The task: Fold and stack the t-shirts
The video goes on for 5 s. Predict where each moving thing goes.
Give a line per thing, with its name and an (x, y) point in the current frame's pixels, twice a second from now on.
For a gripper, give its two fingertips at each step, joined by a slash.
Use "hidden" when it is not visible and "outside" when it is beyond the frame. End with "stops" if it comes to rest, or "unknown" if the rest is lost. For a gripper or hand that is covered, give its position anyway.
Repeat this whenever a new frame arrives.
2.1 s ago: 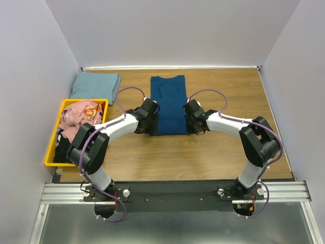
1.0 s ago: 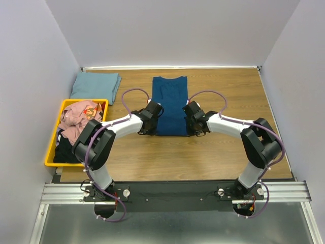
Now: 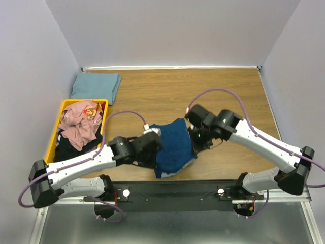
navy t-shirt with cartoon print: (173, 148) (171, 137) (172, 131) stops
robot's left gripper: (156, 167)/(156, 167) (148, 127)/(148, 127) (149, 129)/(149, 129) (149, 129)/(149, 129) (145, 124)/(152, 124) (158, 120)/(158, 120) (148, 119)/(148, 119) (162, 111)/(164, 110) (162, 123)/(164, 122) (157, 115)/(159, 113) (148, 122)/(150, 121)
robot's right gripper: (194, 153)/(194, 153) (187, 111)/(187, 111) (187, 116)/(187, 116) (182, 112)/(185, 111) (186, 106)/(190, 106) (173, 113)/(176, 114) (174, 108)/(176, 110) (179, 108)/(181, 111) (186, 130)/(188, 136) (181, 111)/(182, 116) (174, 106)/(175, 111)

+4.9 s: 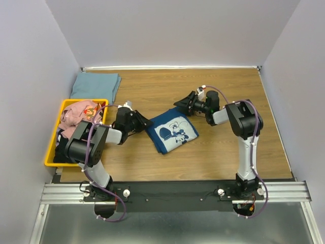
navy t-shirt with cartoon print: (172, 130) (170, 130) (170, 130) (167, 131) (167, 131) (167, 131) (167, 131) (167, 131) (165, 128) stops
robot's left gripper: (150, 123)/(152, 121) (144, 119)/(146, 117) (122, 99)/(130, 97) (114, 107)/(123, 105) (114, 108)/(123, 106) (113, 110)/(122, 107) (113, 111)/(122, 108) (121, 117)/(129, 115) (137, 139)/(144, 135) (148, 143)/(154, 136) (145, 139)/(150, 131)
robot's right gripper: (174, 104)/(176, 109) (175, 104)/(177, 109) (160, 124)/(163, 127) (152, 140)/(154, 145) (148, 123)/(155, 124) (154, 150)/(160, 146) (153, 155)/(157, 152) (157, 151)/(157, 151) (158, 142)/(158, 142) stops

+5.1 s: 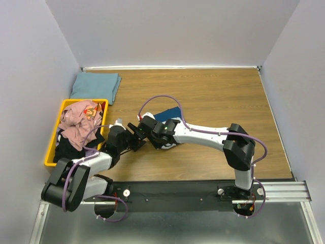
navy t-shirt with cartoon print: (165, 128) (165, 128) (165, 126) (156, 109) (141, 96) (122, 84) (109, 77) (104, 79) (98, 80) (95, 83) (93, 84)
robot's left gripper: (146, 140)/(151, 132) (151, 138)/(155, 132) (154, 130)/(154, 130) (143, 106)/(143, 106) (126, 90)/(126, 90) (108, 73)/(108, 73) (97, 65)/(97, 65) (89, 75)/(89, 75) (82, 73)/(82, 73) (72, 75)/(84, 77) (103, 48)/(118, 47)
robot's right gripper: (157, 144)/(157, 144) (157, 144)/(157, 144) (154, 145)/(157, 143) (169, 139)/(184, 132) (183, 133)/(199, 128) (184, 131)/(200, 126) (183, 126)/(199, 120) (184, 127)/(200, 121) (184, 127)/(201, 121) (186, 128)/(202, 122) (199, 119)/(216, 116)

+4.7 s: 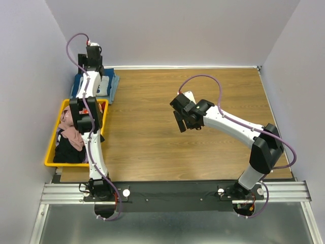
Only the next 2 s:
robot's left gripper: (80, 70)/(93, 71) (119, 55)/(135, 56) (69, 103)/(89, 98) (73, 120)/(90, 114) (75, 117)/(92, 111)
robot's right gripper: (187, 127)/(203, 121) (221, 106)/(238, 110) (257, 96)/(276, 105) (263, 109)/(282, 117) (262, 110)/(281, 118)

